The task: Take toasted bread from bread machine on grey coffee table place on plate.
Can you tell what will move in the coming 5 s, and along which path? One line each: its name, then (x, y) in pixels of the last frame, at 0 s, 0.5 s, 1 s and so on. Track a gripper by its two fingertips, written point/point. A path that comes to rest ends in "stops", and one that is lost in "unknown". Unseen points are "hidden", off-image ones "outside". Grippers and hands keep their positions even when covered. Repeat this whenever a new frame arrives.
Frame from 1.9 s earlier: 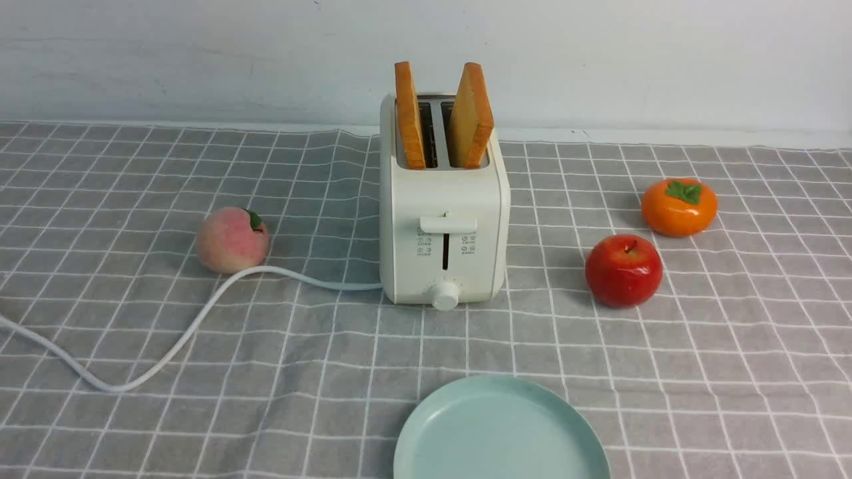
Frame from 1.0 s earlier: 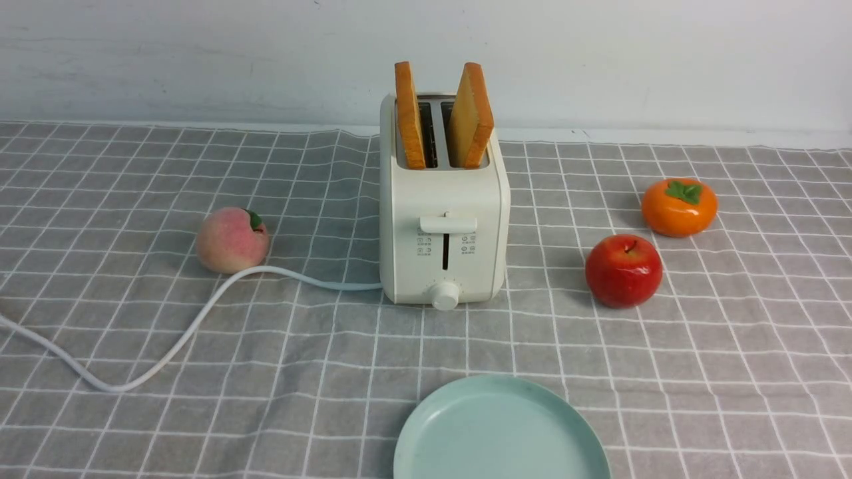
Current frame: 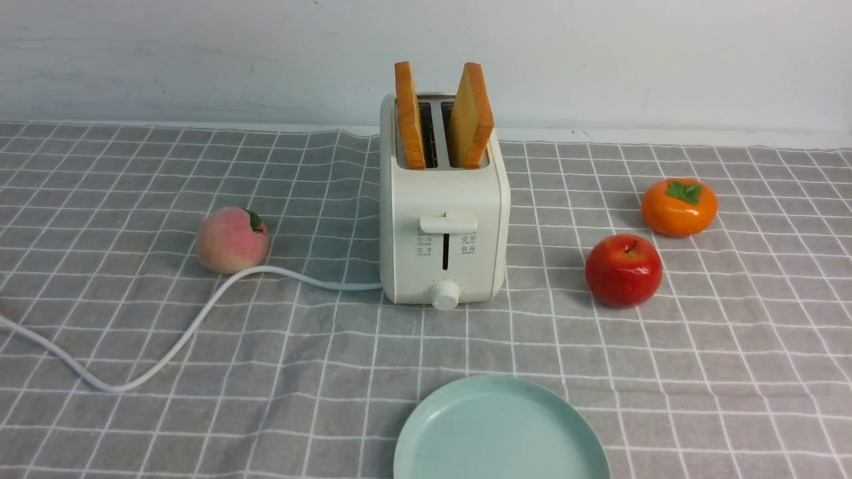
toasted bread slice: (469, 129) (469, 129) (469, 129) (469, 129) (469, 129) (469, 129) (469, 129) (469, 128) (479, 72) (583, 193) (469, 423)
robot's left gripper: outside outside outside outside outside/(3, 249) (117, 340)/(147, 324) (189, 259)/(221, 257) stops
robot's right gripper: outside outside outside outside outside (787, 262)/(818, 271) (498, 110)/(532, 119) (470, 110)/(501, 117) (503, 32)/(514, 34) (597, 141)/(609, 138) (498, 388)/(507, 390)

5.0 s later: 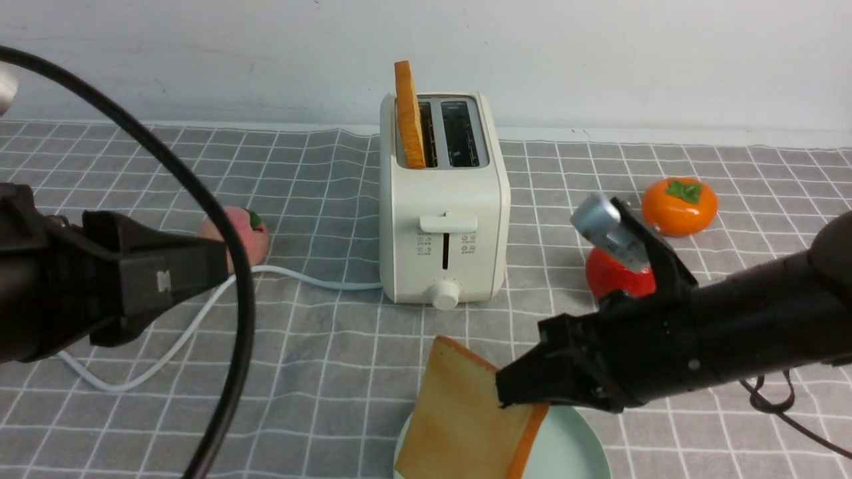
toasted bread slice: (469, 423) (499, 440) (511, 447) (511, 447) (511, 447) (511, 447) (511, 447) (511, 447) (511, 447) (527, 458) (544, 472)
toasted bread slice: (411, 129) (411, 129) (411, 129) (411, 129) (417, 129) (410, 101) (403, 72) (397, 44) (442, 282) (477, 400) (491, 424)
robot's left gripper: (191, 262)/(223, 261) (190, 253)/(222, 251) (233, 211)/(263, 208) (341, 112)/(370, 109) (381, 116)/(410, 109) (375, 104)/(408, 96) (387, 139)/(433, 126) (368, 2)/(379, 1) (353, 262)/(363, 258) (429, 396)/(437, 394) (449, 442)/(459, 438)
robot's right gripper: (498, 388)/(507, 390) (500, 382)/(551, 372) (611, 255)/(645, 221) (744, 262)/(771, 240) (799, 246)/(840, 226) (801, 246)/(843, 225) (798, 246)/(840, 225) (799, 243)/(840, 223) (789, 240)/(819, 225) (780, 264)/(807, 247) (780, 264)/(807, 247)

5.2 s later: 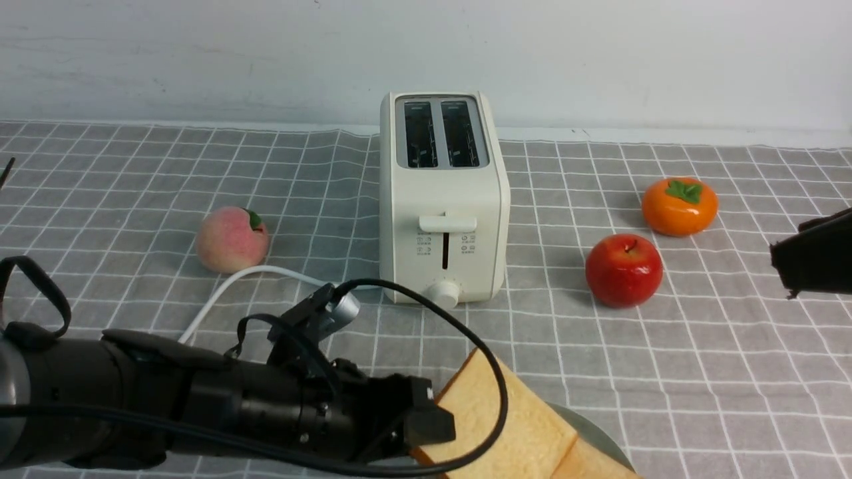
robot's left gripper: (428, 438)/(454, 428) (374, 322)/(429, 331) (229, 305)/(229, 305) (83, 450)/(83, 450) outside outside outside outside stops
robot's right gripper: (781, 265)/(807, 247) (820, 227)/outside outside outside outside outside outside outside outside outside outside

